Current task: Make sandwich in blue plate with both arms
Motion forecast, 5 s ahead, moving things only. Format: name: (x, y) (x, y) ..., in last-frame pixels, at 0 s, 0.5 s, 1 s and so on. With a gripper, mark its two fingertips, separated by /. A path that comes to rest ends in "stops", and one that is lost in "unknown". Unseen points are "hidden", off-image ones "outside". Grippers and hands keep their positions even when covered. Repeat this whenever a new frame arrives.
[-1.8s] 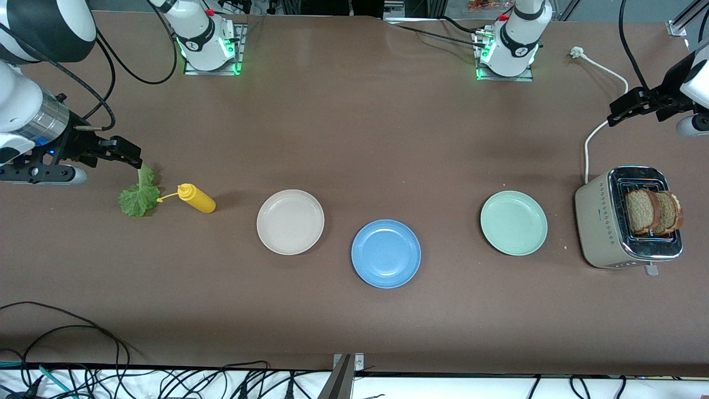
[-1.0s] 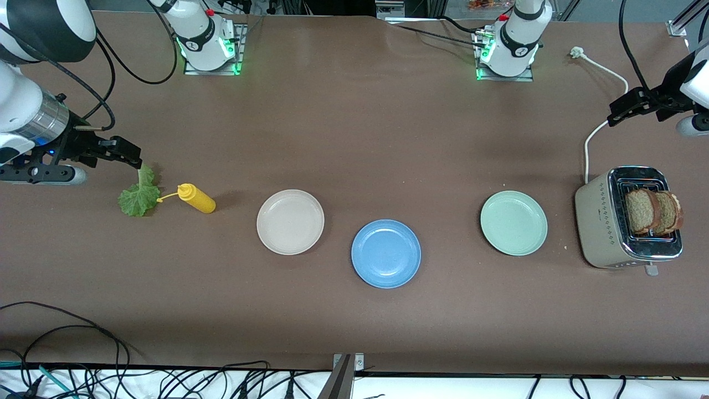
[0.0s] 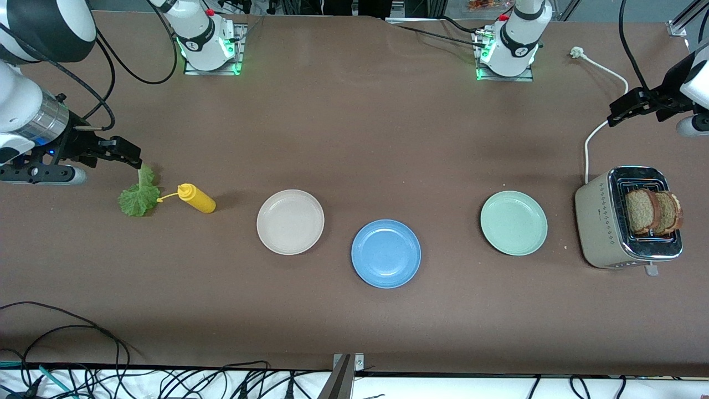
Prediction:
robot's left gripper: (611, 122)/(656, 117) (613, 122)/(658, 117) (620, 127)/(663, 120) (636, 137)/(678, 129) (643, 141)/(685, 131) (642, 149)/(684, 139) (639, 157)/(682, 147) (629, 176)/(669, 168) (632, 188)/(670, 181) (630, 191)/(669, 185) (630, 206)/(666, 202)

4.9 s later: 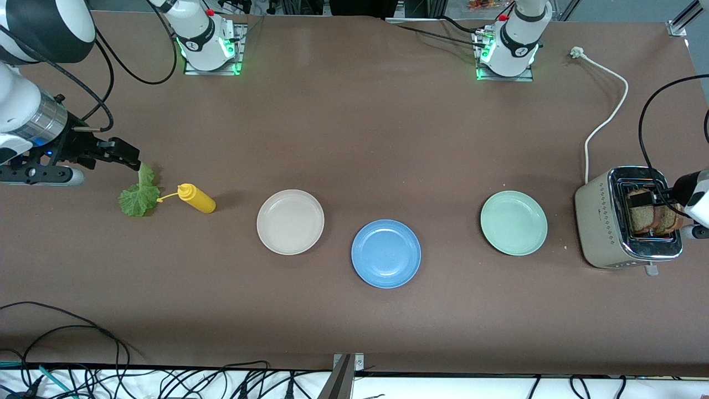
bread slice: (636, 211) (636, 211) (634, 210) (638, 203) (637, 197) (629, 195) (597, 190) (555, 182) (464, 202) (406, 210) (390, 227)
robot's left gripper: (631, 203)/(667, 199) (629, 208)/(663, 205) (636, 207)/(646, 207) (642, 202)/(646, 202) (656, 184)/(660, 184) (646, 185)/(650, 185) (638, 176)/(641, 176) (575, 173)/(577, 173) (480, 196)/(482, 196) (416, 205)/(418, 206) (396, 221)/(398, 221)
robot's right gripper: (95, 166)/(136, 167) (95, 166)/(136, 167) (95, 166)/(136, 167) (95, 166)/(136, 167) (96, 166)/(137, 167) (95, 167)/(136, 168) (95, 168)/(136, 169) (93, 169)/(134, 170) (99, 169)/(140, 170) (108, 173)/(149, 173) (102, 180)/(142, 181)

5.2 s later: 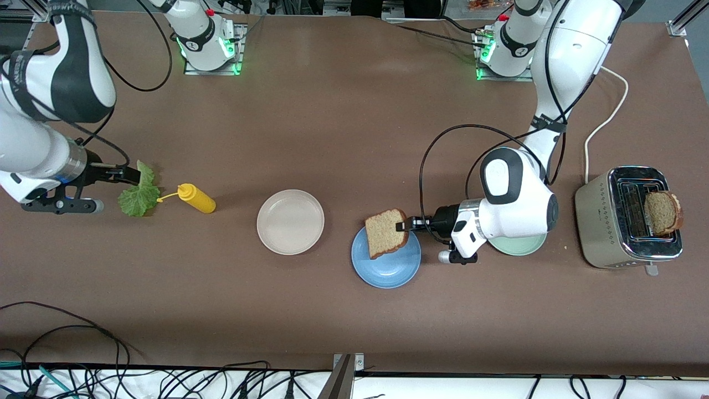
bread slice: (385, 233) (386, 240) (386, 244) (384, 244) (385, 245) stops
green lettuce leaf: (140, 194) (140, 194) (140, 194) (140, 194) (137, 195) (128, 193) (116, 188) (123, 187) (186, 205) (269, 232) (323, 244)
robot's left gripper: (397, 226)/(399, 226) (396, 233)/(398, 233) (398, 238)/(400, 238) (395, 237)/(399, 237) (392, 237)/(402, 238) (420, 247)/(439, 253) (458, 244)/(478, 256) (508, 220)/(535, 237) (547, 181)/(582, 197) (582, 147)/(622, 160) (604, 130)/(649, 139)
robot's right gripper: (95, 180)/(135, 182) (97, 189)/(132, 190) (109, 195)/(140, 194) (121, 192)/(150, 191) (125, 187)/(147, 186) (135, 188)/(139, 187) (122, 182)/(125, 182) (115, 177)/(119, 176) (184, 190)/(188, 190) (281, 225)/(285, 223) (323, 229)/(326, 228)

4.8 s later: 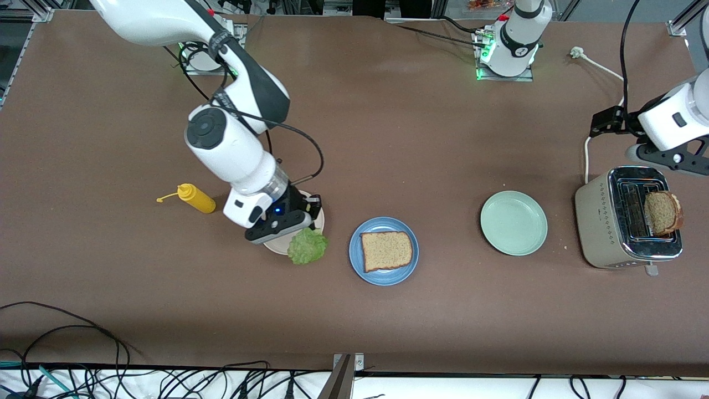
green lettuce leaf: (307, 241) (342, 249) (368, 248) (378, 246) (382, 246) (385, 246) stops
robot's left gripper: (593, 133)/(636, 144) (606, 130)/(651, 139) (624, 133)/(672, 134) (638, 133)/(687, 131) (642, 132)/(691, 130) (639, 132)/(688, 131) stops
robot's right gripper: (308, 228)/(311, 227) (343, 236)/(346, 235) (373, 236)/(375, 234) (374, 237)/(376, 235) (378, 241)/(380, 240) (383, 239)/(385, 237) (377, 242)/(389, 234) (367, 252)/(389, 238) (345, 247)/(376, 234) (272, 225)/(309, 212) (166, 209)/(207, 197)

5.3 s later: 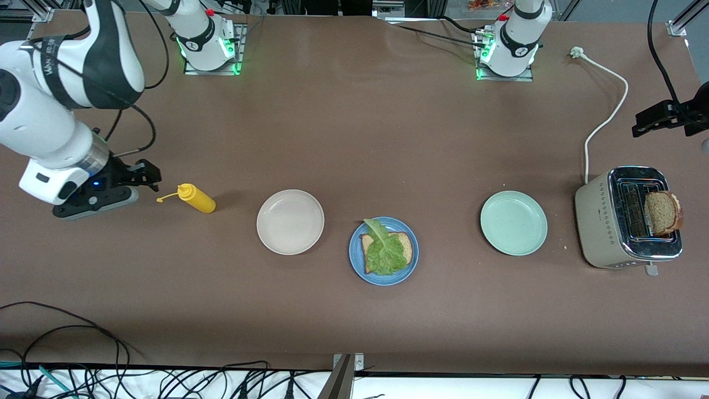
robot's right gripper: (113, 200)/(154, 189) (110, 198)/(146, 183) (126, 190)/(155, 169) (130, 191)/(160, 174) (150, 195)/(175, 173) (155, 196)/(178, 173) (151, 193)/(172, 170) (158, 198)/(177, 174) (169, 204)/(185, 178) (175, 208)/(189, 182) (182, 213)/(195, 186)

